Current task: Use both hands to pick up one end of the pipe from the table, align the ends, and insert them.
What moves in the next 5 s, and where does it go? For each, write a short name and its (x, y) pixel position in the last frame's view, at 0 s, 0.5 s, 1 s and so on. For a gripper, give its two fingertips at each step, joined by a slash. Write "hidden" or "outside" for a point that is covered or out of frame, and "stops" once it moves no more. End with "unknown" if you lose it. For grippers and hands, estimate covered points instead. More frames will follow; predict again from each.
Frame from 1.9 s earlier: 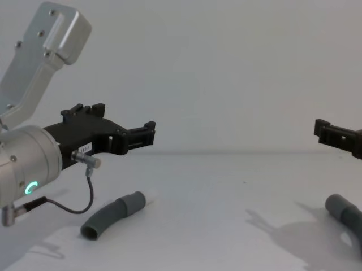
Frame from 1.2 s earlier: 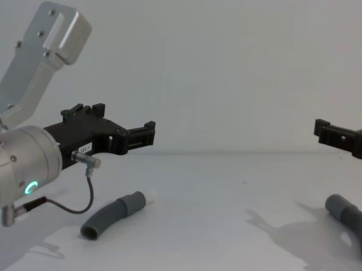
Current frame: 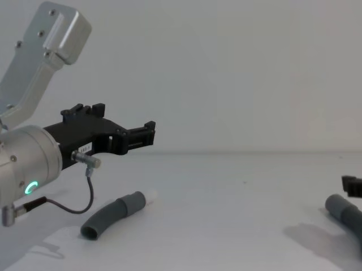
gray hose with open cuff: (348, 219) (348, 219) (348, 219) (348, 219) (348, 219) (350, 218) (351, 204) (353, 182) (351, 153) (343, 125) (330, 116)
robot's right gripper: (345, 182)/outside (353, 203)/outside (345, 210)/outside (338, 218)/outside (339, 225)/outside (350, 225)/outside (357, 225)/outside (357, 205)/outside (361, 167)/outside (346, 133)/(357, 129) (326, 121)/(335, 115)

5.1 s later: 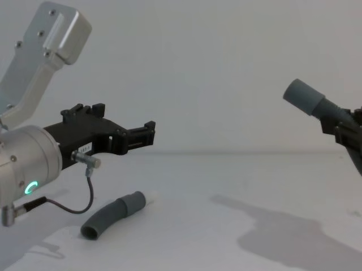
gray hose with open cuff: (328, 115) (320, 123) (320, 126) (322, 128) stops
robot's left gripper: (104, 108)/(151, 126) (106, 104)/(153, 122) (108, 106)/(155, 120) (97, 123)/(142, 137) (89, 143)/(132, 158) (100, 159)/(141, 174) (107, 172)/(146, 187) (107, 180)/(144, 194) (108, 194)/(143, 211) (113, 207)/(140, 221) (116, 210)/(139, 223)
robot's right gripper: (323, 121)/(331, 115) (313, 126)/(318, 118) (316, 133)/(318, 125) (321, 136)/(322, 128) stops

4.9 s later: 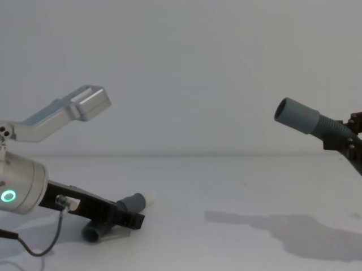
gray hose with white connector: (117, 215) (118, 215) (118, 216) (120, 216) (132, 212) (149, 193) (161, 153) (150, 137) (149, 138) (151, 143) (157, 148)
gray hose with open cuff: (324, 128) (324, 128) (324, 128) (324, 128) (324, 128) (324, 128) (323, 130) (316, 140) (309, 147) (302, 152) (299, 154)
robot's left gripper: (115, 210)/(139, 223) (117, 212)/(138, 224) (118, 215)/(136, 225) (119, 216)/(134, 225) (128, 213)/(139, 219) (151, 191)/(161, 197) (165, 149)/(174, 156) (158, 133)/(163, 140) (141, 133)/(140, 141) (152, 138)/(151, 146) (172, 149)/(171, 156)
robot's right gripper: (323, 137)/(325, 129) (323, 137)/(325, 129) (323, 137)/(325, 129) (323, 137)/(325, 129) (323, 137)/(325, 129) (323, 137)/(325, 129) (323, 138)/(324, 128) (316, 146)/(317, 135) (301, 156)/(301, 144) (295, 159)/(296, 147) (294, 160)/(295, 148)

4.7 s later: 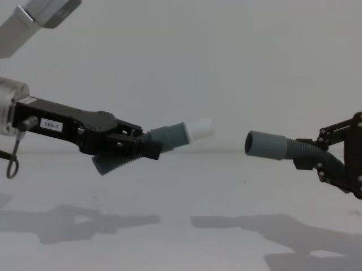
gray hose with white connector: (152, 145) (160, 150) (167, 155) (171, 156) (175, 152) (180, 151) (184, 150) (186, 146) (183, 143) (180, 145) (183, 146)
robot's left gripper: (160, 143)/(160, 150) (176, 153)/(176, 160) (183, 158)/(183, 165) (178, 155)/(177, 162) (182, 153)/(181, 159) (189, 152)/(187, 158) (192, 151)/(190, 157) (193, 147)/(191, 152) (190, 144)/(189, 149) (185, 146)/(184, 152) (192, 147)/(191, 152)

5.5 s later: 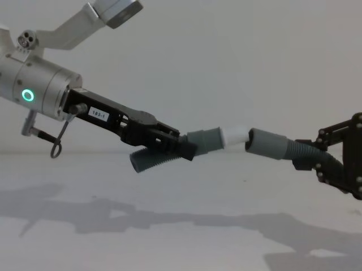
gray hose with white connector: (188, 147) (194, 152) (200, 159) (193, 164) (188, 167) (189, 160) (182, 154) (171, 150) (166, 156) (163, 158) (163, 158)
gray hose with open cuff: (299, 153) (299, 153) (300, 152) (299, 153) (299, 153) (299, 152) (299, 152) (299, 153) (298, 153) (301, 162) (307, 156)
robot's left gripper: (196, 148)/(195, 153) (201, 153)/(200, 158) (207, 161)/(206, 166) (204, 164)/(203, 169) (193, 171)/(193, 176) (196, 168)/(196, 174) (190, 149)/(188, 153) (181, 152)/(178, 156) (175, 157)/(172, 162) (174, 159)/(170, 164) (173, 159)/(170, 164)
robot's right gripper: (294, 160)/(294, 148) (293, 160)/(294, 148) (293, 160)/(294, 148) (293, 160)/(294, 148) (293, 160)/(294, 148) (294, 160)/(294, 148) (293, 160)/(294, 148) (294, 160)/(294, 148) (293, 159)/(294, 148) (298, 167)/(297, 155) (305, 172)/(303, 160)

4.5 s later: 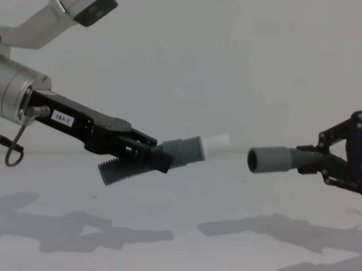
gray hose with white connector: (163, 158) (163, 158) (163, 158) (164, 159) (167, 163) (180, 164) (191, 162) (200, 158) (209, 154) (211, 153) (212, 152)
gray hose with open cuff: (301, 162) (307, 156) (312, 149) (316, 142) (318, 139) stops
robot's left gripper: (174, 159)/(170, 164) (173, 159)/(170, 164) (173, 160)/(170, 165) (173, 160)/(170, 165) (175, 164)/(173, 169) (187, 165)/(186, 170) (202, 166)/(201, 171) (211, 162)/(211, 166) (216, 157)/(217, 160) stops
robot's right gripper: (298, 167)/(297, 155) (305, 172)/(303, 160) (309, 155)/(307, 143) (313, 145)/(312, 134) (315, 143)/(313, 131) stops

